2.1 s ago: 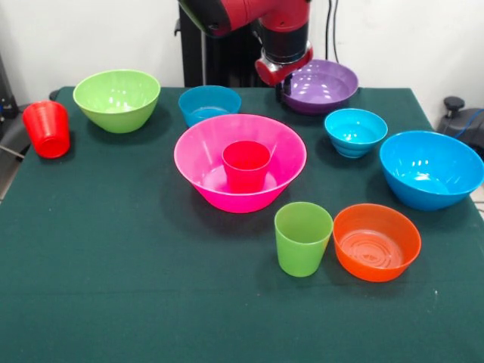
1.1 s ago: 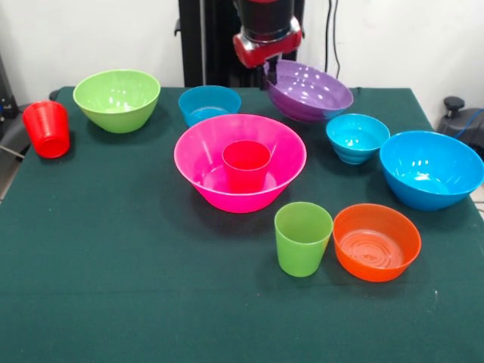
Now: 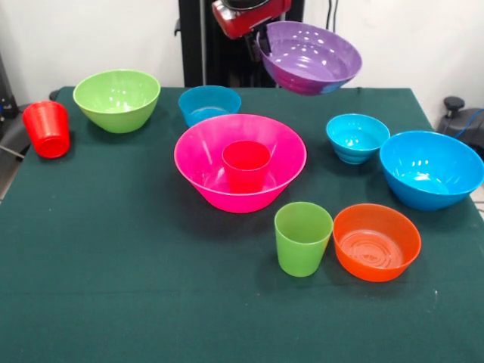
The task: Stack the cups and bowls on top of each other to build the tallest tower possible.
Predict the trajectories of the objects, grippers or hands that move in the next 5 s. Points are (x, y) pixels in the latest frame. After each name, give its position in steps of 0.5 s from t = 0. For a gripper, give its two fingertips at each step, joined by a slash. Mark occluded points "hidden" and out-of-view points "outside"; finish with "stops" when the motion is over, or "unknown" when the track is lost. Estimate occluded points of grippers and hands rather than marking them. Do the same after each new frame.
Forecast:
purple bowl: (309, 58) (306, 71) (289, 93) (275, 111) (266, 124) (261, 135) (259, 136) (255, 130) (254, 140) stops
gripper: (264, 56)/(264, 56) (258, 74)/(258, 74) (236, 102)/(236, 102) (225, 114)/(225, 114) (220, 131)/(220, 131) (216, 141)/(216, 141) (213, 139)/(213, 139) (211, 135)/(211, 135) (222, 127)/(199, 144) (213, 122)/(189, 139) (183, 107)/(156, 121)

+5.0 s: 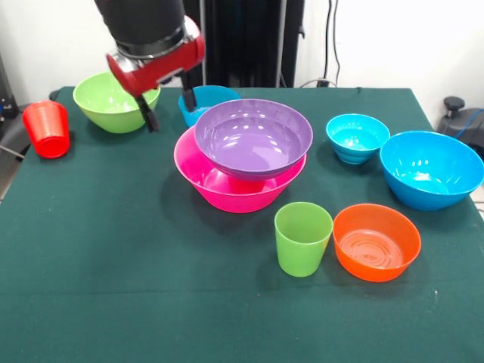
gripper: (193, 111)/(167, 126) (164, 98)/(136, 111) (178, 96)/(152, 108) (191, 89)/(167, 101) (245, 105)/(221, 119) (375, 167)/(355, 187) (400, 220)/(380, 244) (337, 239)/(315, 262) (294, 241)/(271, 263) (297, 236)/(277, 257) (308, 220)/(291, 241)

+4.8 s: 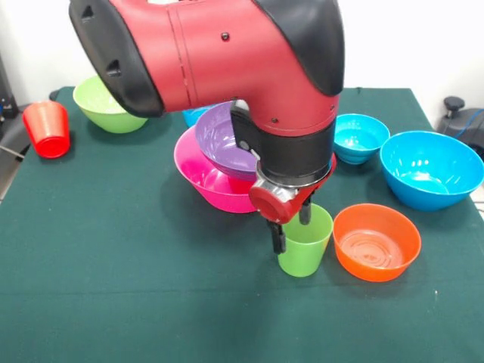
green cup: (302, 238) (302, 238) (302, 238) (302, 238) (302, 238) (315, 244) (317, 241) (299, 208) (275, 139) (266, 101) (276, 98)
orange bowl: (377, 242) (377, 242) (377, 242) (377, 242) (377, 242) (403, 241) (426, 240) stops
gripper: (305, 223)/(287, 243) (309, 219)/(292, 240) (309, 219)/(292, 240) (310, 220)/(292, 241) (313, 227)/(297, 248) (317, 265)/(316, 266) (313, 264)/(313, 264) (290, 230)/(290, 230) (266, 151)/(266, 151) (250, 102)/(250, 102) (273, 114)/(273, 114)

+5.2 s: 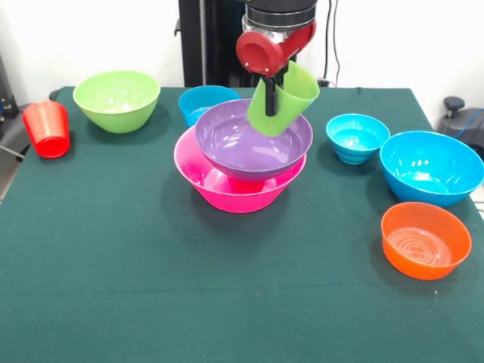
green cup: (283, 98) (276, 92) (273, 106) (271, 105) (274, 112) (273, 123) (261, 128) (256, 130) stops
gripper: (277, 109)/(277, 109) (271, 103)/(271, 103) (267, 117)/(267, 117) (265, 117)/(265, 117) (267, 125)/(267, 125) (267, 133)/(267, 133) (266, 130)/(249, 146) (229, 107)/(209, 121) (209, 96)/(187, 109) (181, 96)/(158, 108) (136, 87)/(114, 98)

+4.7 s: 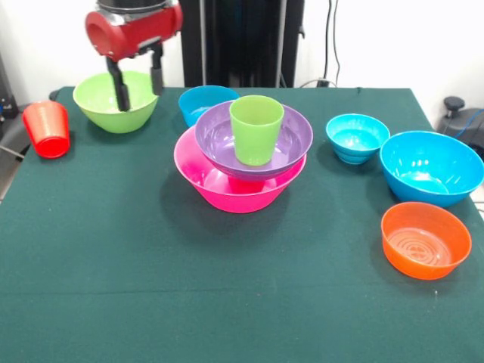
gripper: (156, 92)/(133, 105) (138, 87)/(118, 98) (161, 90)/(146, 101) (169, 94)/(156, 106) (167, 104)/(155, 116) (142, 102)/(130, 114) (127, 98)/(117, 110) (139, 103)/(130, 115) (134, 105)/(126, 118) (131, 114)/(122, 128) (132, 115)/(123, 129)

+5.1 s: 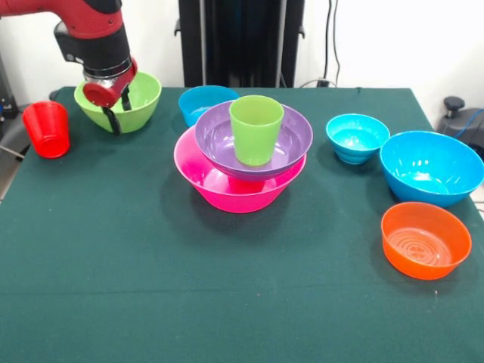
green bowl: (118, 101) (126, 96) (130, 83) (136, 70) (148, 49) (173, 36) (201, 30) (234, 43) (237, 48) (241, 65) (243, 67)
gripper: (132, 118)/(126, 127) (124, 116)/(123, 117) (121, 100)/(121, 100) (126, 82)/(126, 82) (138, 58)/(138, 58) (163, 36)/(163, 36) (193, 45)/(193, 45) (228, 60)/(228, 60) (234, 70)/(234, 70) (240, 90)/(240, 90) (242, 93)/(242, 93)

